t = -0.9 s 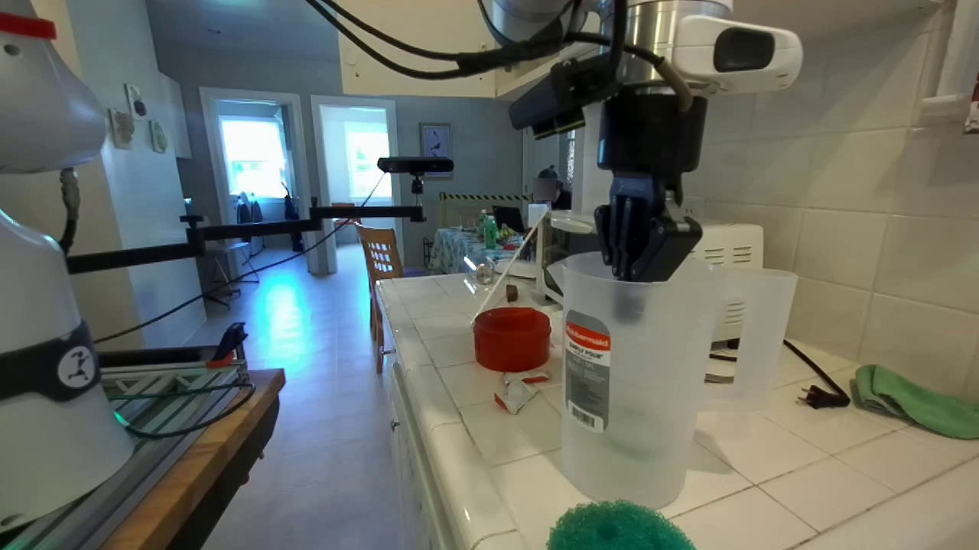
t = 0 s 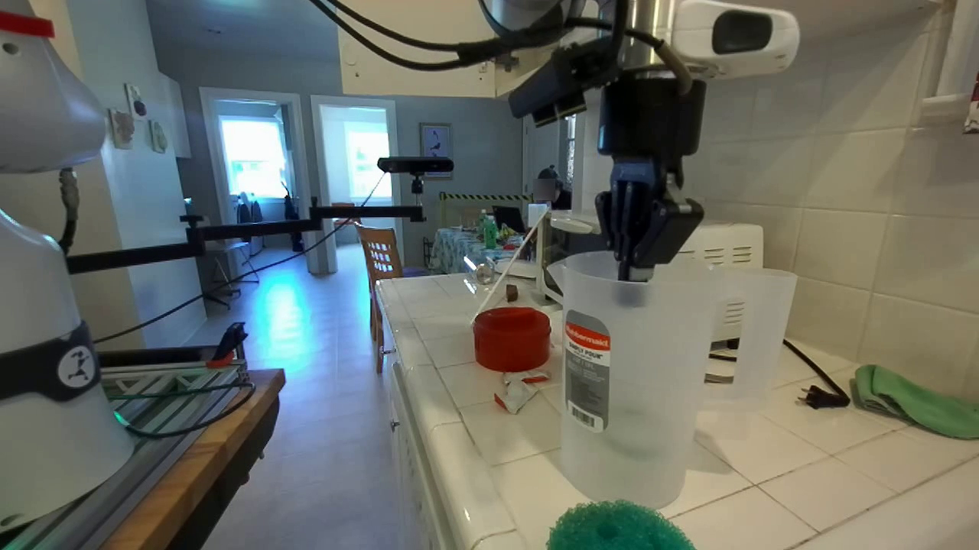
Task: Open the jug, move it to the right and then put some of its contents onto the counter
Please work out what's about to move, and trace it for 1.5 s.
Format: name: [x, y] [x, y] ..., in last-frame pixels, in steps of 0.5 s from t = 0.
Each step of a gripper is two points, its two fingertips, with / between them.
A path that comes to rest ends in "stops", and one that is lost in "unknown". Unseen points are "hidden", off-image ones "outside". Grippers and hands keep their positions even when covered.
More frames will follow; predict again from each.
gripper: [632, 305]/[631, 304] [562, 171]/[561, 171] [547, 235]/[538, 232] [564, 244]/[533, 233]

